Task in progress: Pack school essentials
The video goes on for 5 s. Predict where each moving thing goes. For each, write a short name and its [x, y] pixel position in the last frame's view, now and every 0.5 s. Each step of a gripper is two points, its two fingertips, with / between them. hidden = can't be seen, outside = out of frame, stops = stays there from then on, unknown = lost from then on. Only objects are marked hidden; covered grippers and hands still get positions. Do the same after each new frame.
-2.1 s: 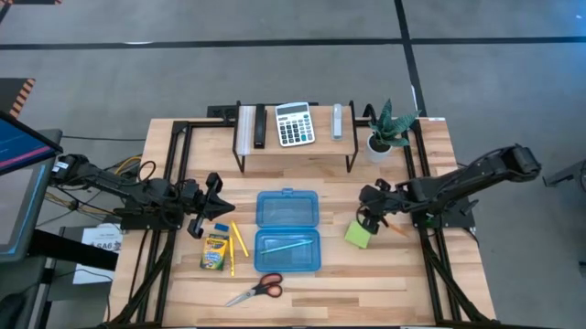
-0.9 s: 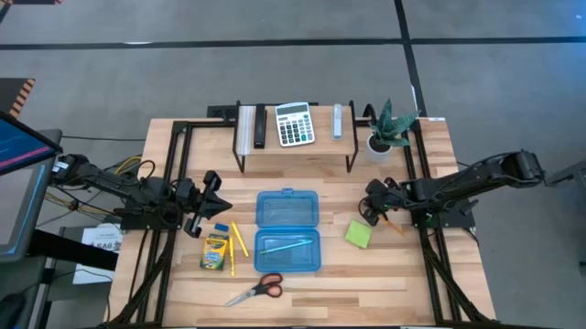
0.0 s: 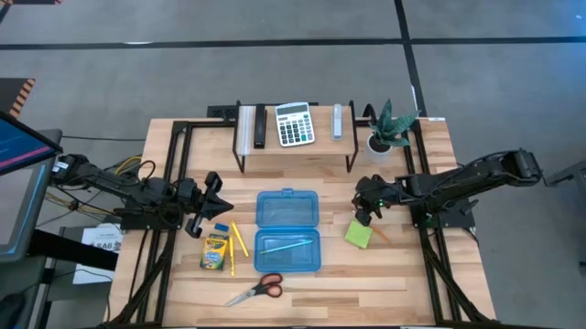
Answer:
robot's left gripper: [233, 207]/[233, 207] [229, 206]/[229, 206] [229, 207]/[229, 207] [230, 206]/[229, 208] [242, 205]/[241, 211] [248, 212]/[249, 218] [237, 220]/[238, 226] [232, 224]/[232, 230] [240, 224]/[239, 231] [243, 219]/[241, 227] [242, 222]/[237, 233]
robot's right gripper: [351, 202]/[351, 202] [345, 208]/[346, 205] [345, 210]/[346, 206] [345, 212]/[346, 208] stops

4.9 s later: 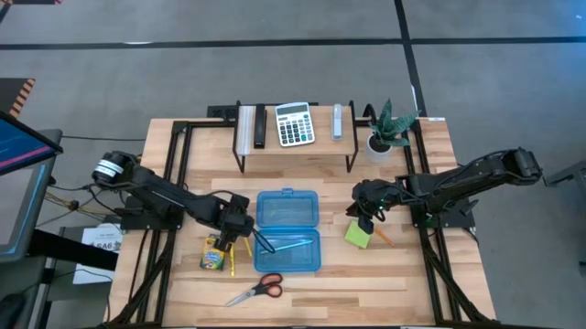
blue plastic pencil case: [287, 230] [296, 230] [300, 229] [300, 229] [300, 228] [299, 223] stops
teal pen: [287, 247] [295, 246] [300, 245] [300, 245] [300, 243] [298, 238] stops
yellow highlighter: [245, 239] hidden hidden [273, 232] [295, 239] [294, 230] stops
robot's left gripper: [243, 221]/[238, 233] [238, 230]/[237, 232] [231, 226]/[231, 227] [268, 232]/[268, 232] [288, 242]/[288, 243] [280, 222]/[280, 230] [273, 219]/[273, 228] [262, 254]/[261, 263] [258, 274]/[258, 281] [260, 282]/[259, 294] [257, 285]/[256, 297]

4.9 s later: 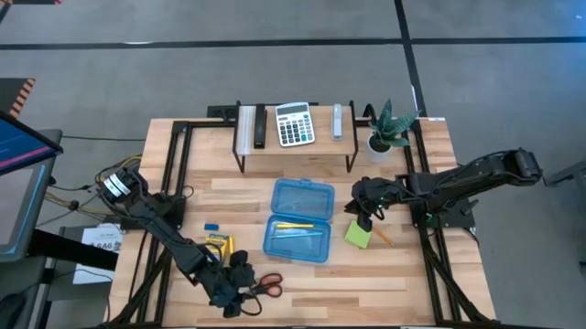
yellow highlighter: [232, 256] [232, 256] [232, 256] [232, 256] [232, 232] [234, 203] [235, 194] stops
red and black scissors: [257, 290] [257, 290] [257, 287] [257, 282] [258, 275] [258, 272] hidden hidden hidden [267, 271] hidden
robot's left gripper: [256, 284]/[255, 296] [256, 285]/[255, 297] [252, 285]/[252, 297] [253, 280]/[253, 288] [250, 268]/[250, 272] [250, 269]/[250, 274] [271, 270]/[269, 282] [275, 267]/[273, 277] [273, 273]/[273, 276] [279, 281]/[279, 282] [285, 273]/[285, 273]

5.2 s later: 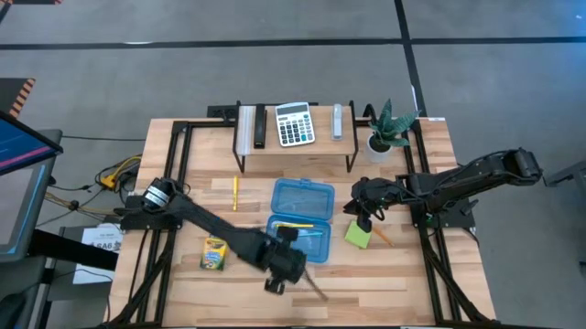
robot's left gripper: [294, 259]/[294, 259] [313, 243]/[313, 243] [316, 240]/[315, 243] [299, 222]/[298, 231] [258, 194]/[260, 200] [233, 179]/[239, 186] [231, 179]/[241, 186] [236, 186]/[238, 187] [241, 192]/[241, 192] [250, 195]/[250, 195] [228, 195]/[228, 195]

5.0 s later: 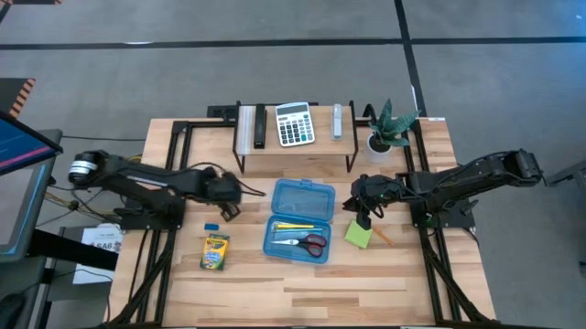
yellow highlighter: hidden [220, 187] [220, 187] hidden hidden hidden hidden [250, 207] [249, 207] [251, 208] [254, 211]
robot's left gripper: [228, 195]/[228, 195] [216, 197]/[222, 201] [222, 194]/[231, 199] [227, 192]/[235, 197] [225, 194]/[234, 199] [226, 198]/[230, 200] [230, 202]/[231, 202] [240, 205]/[240, 205] [246, 212]/[247, 213] [241, 215]/[248, 222] [245, 219]/[246, 219]

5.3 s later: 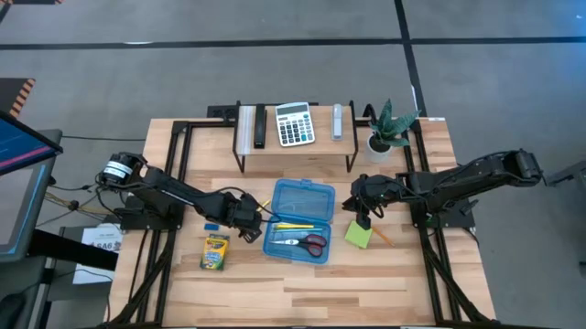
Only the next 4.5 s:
yellow highlighter: [255, 212] hidden hidden hidden hidden hidden [244, 217] hidden hidden hidden
robot's left gripper: [246, 217]/[247, 218] [243, 213]/[243, 213] [247, 212]/[247, 212] [253, 210]/[254, 216] [260, 210]/[259, 220] [259, 212]/[258, 222] [258, 216]/[258, 217] [257, 209]/[257, 209] stops

